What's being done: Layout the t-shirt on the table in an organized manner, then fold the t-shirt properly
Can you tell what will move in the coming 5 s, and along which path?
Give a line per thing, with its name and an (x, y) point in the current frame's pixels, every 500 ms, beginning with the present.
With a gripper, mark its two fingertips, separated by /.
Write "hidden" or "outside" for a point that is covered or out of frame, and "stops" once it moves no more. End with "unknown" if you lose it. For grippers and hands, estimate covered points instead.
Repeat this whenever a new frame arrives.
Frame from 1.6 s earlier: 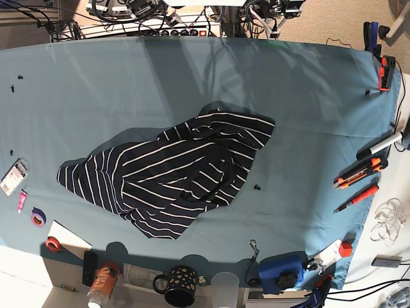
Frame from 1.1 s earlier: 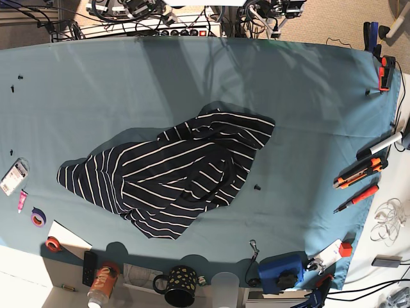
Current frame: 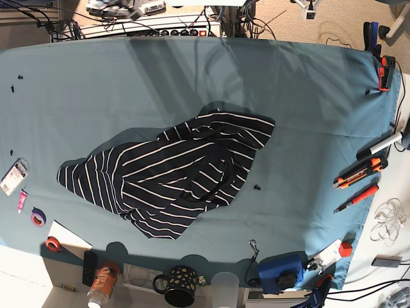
robot's left gripper: (295, 2)/(295, 2) outside (301, 27)/(300, 27) (310, 84)/(309, 83) (324, 123)/(306, 118) (329, 124)/(308, 119) stops
robot's right gripper: outside outside (100, 32)/(100, 32) (83, 90)/(83, 90) (82, 118)/(68, 123) (158, 111)/(146, 122) (177, 128)/(167, 139) (182, 162)/(172, 173) (196, 160)/(189, 172) (193, 163)/(193, 164) (181, 193)/(181, 194)

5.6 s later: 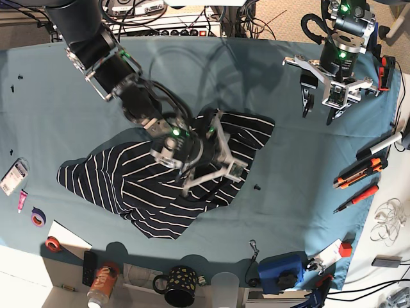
navy white-striped t-shirt: (172, 173) (172, 175) (175, 175) (170, 178) (164, 179) (163, 179) (156, 184) (147, 191) (168, 188) (184, 184) (190, 183)
robot's left gripper: (329, 124)/(308, 118) (329, 124)/(308, 118) (328, 124)/(308, 118) (300, 122)/(280, 112) (244, 138)/(226, 122) (223, 134)/(210, 115) (233, 145)/(231, 143) (298, 206)/(295, 204) (345, 203)/(343, 203) (339, 188)/(336, 187) (347, 199)/(329, 193)
robot's right gripper: (219, 147)/(212, 162) (209, 151)/(204, 160) (206, 194)/(205, 195) (92, 222)/(91, 222) (48, 199)/(46, 198) (43, 193)/(42, 192) (43, 193)/(42, 193) (44, 193)/(43, 193) (49, 211)/(48, 211) (67, 202)/(66, 202) (77, 227)/(72, 225)

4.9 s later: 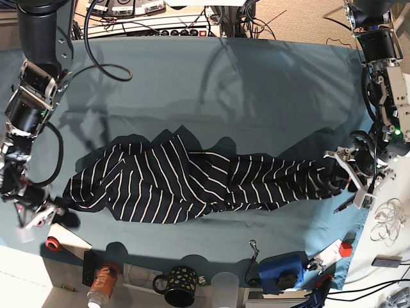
navy white-striped t-shirt: (187, 184) (202, 180) (208, 178) (208, 178) (208, 178) (208, 178) (209, 178) (210, 179) (210, 181) (208, 187) (208, 193)
robot's left gripper: (348, 193)/(331, 189) (330, 199)/(312, 191) (244, 175)/(226, 163) (219, 174)/(202, 165) (220, 169)/(203, 161) (211, 168)/(210, 168) (219, 174)/(203, 167) (209, 169)/(208, 169) (164, 202)/(162, 201) (181, 285)/(180, 285) (203, 281)/(181, 272)
robot's right gripper: (81, 223)/(74, 220) (50, 228)/(47, 225) (38, 189)/(35, 185) (40, 163)/(37, 159) stops

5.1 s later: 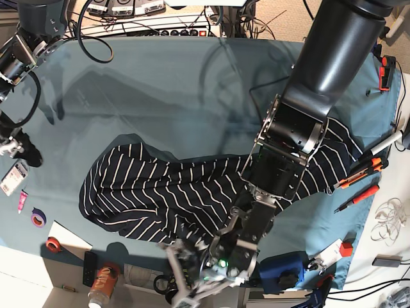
robot's left gripper: (190, 280)/(170, 270) (178, 253)/(157, 240) (187, 231)/(166, 216) (190, 195)/(169, 181) (197, 171)/(176, 157) (195, 173)/(175, 159) (195, 163)/(175, 149) stops
robot's right gripper: (45, 161)/(41, 157) (91, 148)/(85, 148) (126, 154)/(119, 154) (134, 159)/(134, 159) (77, 205)/(76, 205) (83, 217)/(82, 217) (120, 243)/(108, 247) (65, 229)/(53, 232) (78, 157)/(66, 160) (98, 163)/(86, 168) (99, 165)/(89, 169)

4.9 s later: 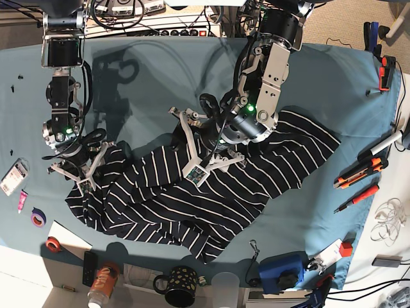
robot's right gripper: (100, 168)/(88, 173) (93, 161)/(93, 161) (80, 197)/(80, 198) (68, 164)/(61, 166) (88, 154)/(78, 157) (95, 176)/(86, 179) (105, 166)/(102, 167) (124, 181)/(124, 181) (104, 172)/(104, 172) (106, 156)/(94, 155) (95, 155)/(85, 151)

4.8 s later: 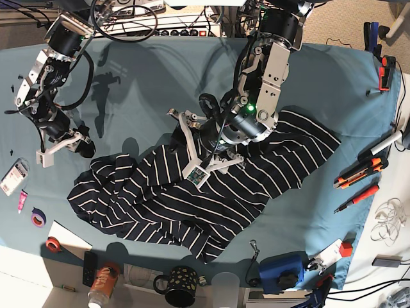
navy white-striped t-shirt: (206, 189) (206, 189) (206, 189) (207, 189) (210, 188) (209, 183) (208, 180) (210, 179) (208, 177) (195, 177) (195, 176)
robot's right gripper: (97, 150)/(86, 147) (104, 161)/(96, 155) (114, 171)/(105, 165) (122, 176)/(121, 176) (116, 186)/(114, 186) (122, 153)/(121, 153) (124, 148)/(119, 150) (138, 153)/(137, 153) (62, 178)/(61, 177) (71, 165)/(70, 165) (70, 168)/(68, 168)

